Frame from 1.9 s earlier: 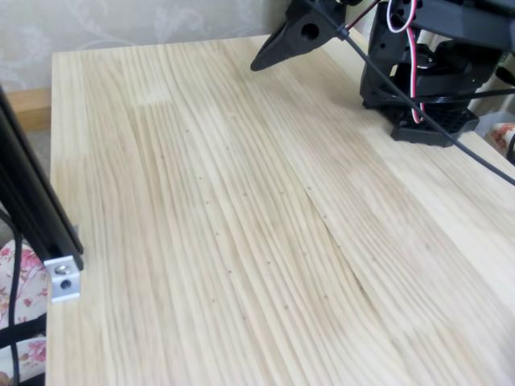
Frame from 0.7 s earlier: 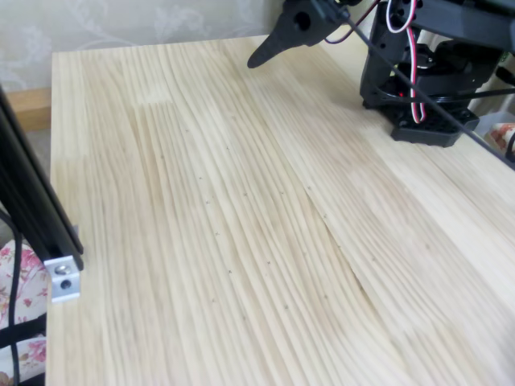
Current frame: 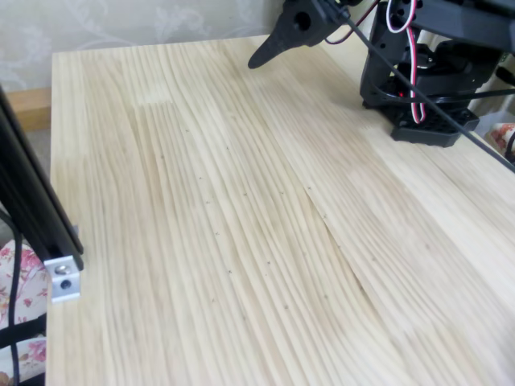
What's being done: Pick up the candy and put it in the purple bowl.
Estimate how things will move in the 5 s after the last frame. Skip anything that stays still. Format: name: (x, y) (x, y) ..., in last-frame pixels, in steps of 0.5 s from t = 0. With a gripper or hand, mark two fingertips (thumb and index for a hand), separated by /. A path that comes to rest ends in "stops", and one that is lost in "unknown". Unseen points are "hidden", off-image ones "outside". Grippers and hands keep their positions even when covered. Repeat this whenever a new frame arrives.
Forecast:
black robot gripper: (250, 67)/(253, 65) (254, 70)/(257, 69) (258, 74)/(261, 73) (260, 77)/(263, 76) stops

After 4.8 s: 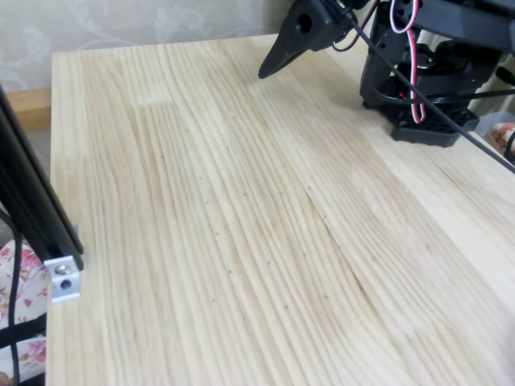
black robot gripper: (261, 77)/(264, 76) (261, 77)/(264, 76) (261, 77)/(264, 76) (262, 78)/(266, 76) (267, 79)/(271, 78) (271, 80)/(276, 79) (273, 80)/(278, 80) (273, 80)/(278, 80) (273, 80)/(278, 80) (256, 77)/(259, 75) (235, 74)/(235, 70)

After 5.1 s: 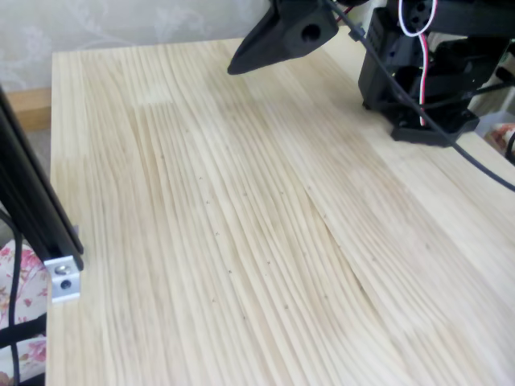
wrapped candy: hidden hidden (428, 247) (383, 264) (307, 293) (246, 316) stops
black robot gripper: (231, 73)/(230, 69) (237, 77)/(237, 73) (243, 81)/(243, 77) (246, 83)/(246, 79) stops
human hand: outside outside (445, 257)/(400, 233) (397, 274)/(355, 253) (318, 302)/(279, 285) (258, 325)/(222, 308) (277, 324)/(235, 294) (296, 324)/(248, 280) (311, 323)/(259, 269) outside outside

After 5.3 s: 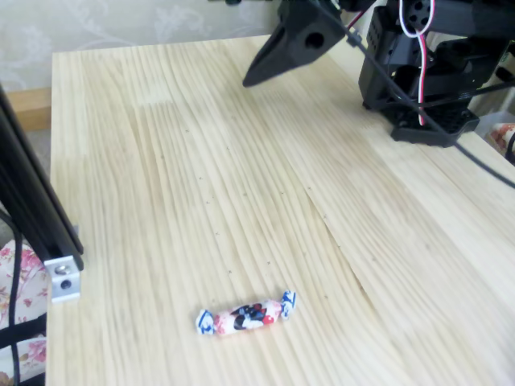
wrapped candy: (246, 316) (246, 316) (246, 316) (246, 316) (246, 316) (246, 316) (246, 316) (246, 316) (247, 329) (248, 345) (249, 341)
black robot gripper: (245, 85)/(245, 81) (258, 79)/(256, 75) (271, 74)/(268, 69) (272, 143)/(268, 136) (268, 211)/(261, 190) (265, 274)/(253, 236) (267, 306)/(251, 264) (270, 329)/(252, 287) (267, 342)/(253, 309) (263, 353)/(255, 330) (265, 327)/(259, 310)

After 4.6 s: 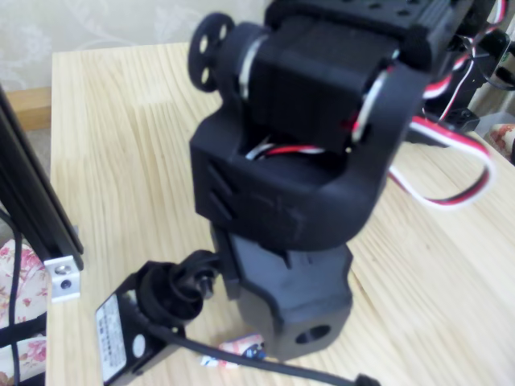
wrapped candy: (248, 348) (249, 339) (250, 332) (250, 332) (250, 332) (250, 332) (250, 332) (250, 332) (250, 337) (249, 345) (248, 353)
black robot gripper: (262, 355)/(255, 334) (266, 321)/(260, 304) (271, 301)/(265, 285) (281, 338)/(272, 309) (294, 349)/(283, 318) (307, 360)/(295, 328) (295, 345)/(277, 304) (284, 329)/(260, 280) (276, 331)/(254, 285) (270, 344)/(254, 311) (264, 357)/(255, 336)

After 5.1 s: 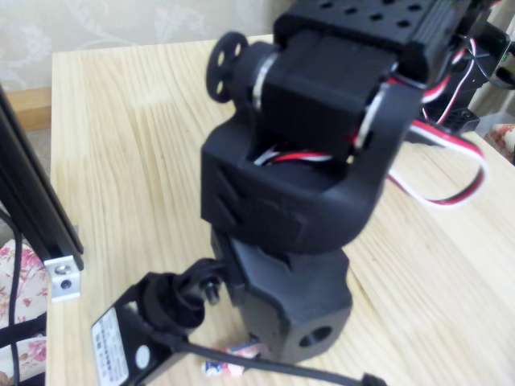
black robot gripper: (263, 359)/(255, 341) outside outside outside outside outside outside outside (286, 173)/(284, 165) (282, 147)/(280, 140) (274, 103)/(272, 98)

